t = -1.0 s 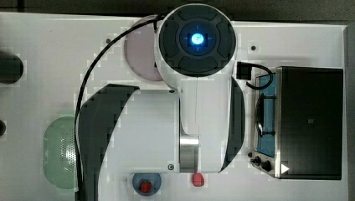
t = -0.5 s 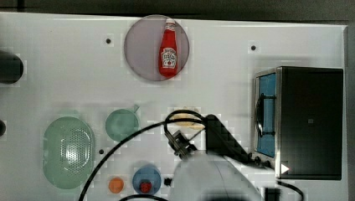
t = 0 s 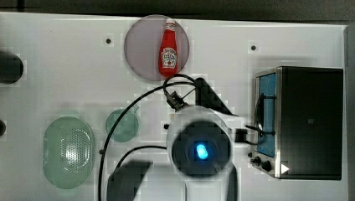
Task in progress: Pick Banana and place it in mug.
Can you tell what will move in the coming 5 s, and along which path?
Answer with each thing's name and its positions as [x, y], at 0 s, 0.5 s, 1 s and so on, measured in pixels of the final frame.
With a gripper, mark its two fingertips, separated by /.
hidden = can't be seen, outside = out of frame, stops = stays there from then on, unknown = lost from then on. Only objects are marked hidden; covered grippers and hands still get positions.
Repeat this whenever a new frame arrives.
peeled yellow toy banana: hidden hidden [187, 118] [187, 118] hidden [185, 115] hidden hidden [98, 133] hidden hidden
gripper: [202, 132]/[180, 105] [197, 139]/[180, 119] [196, 128]/[181, 111] [193, 129]/[183, 115] [186, 124]/[180, 117] [190, 114]/[183, 106] [187, 128]/[177, 117] [116, 140]/[107, 129] [98, 139]/[91, 130] [111, 138]/[106, 129] [120, 144]/[111, 126]

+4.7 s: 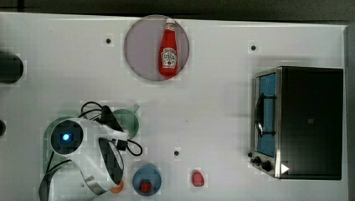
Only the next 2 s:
gripper: [116, 144]/[109, 132] [118, 140]/[107, 117] [126, 136]/[113, 110] [173, 134]/[154, 99] [239, 151]/[218, 111]

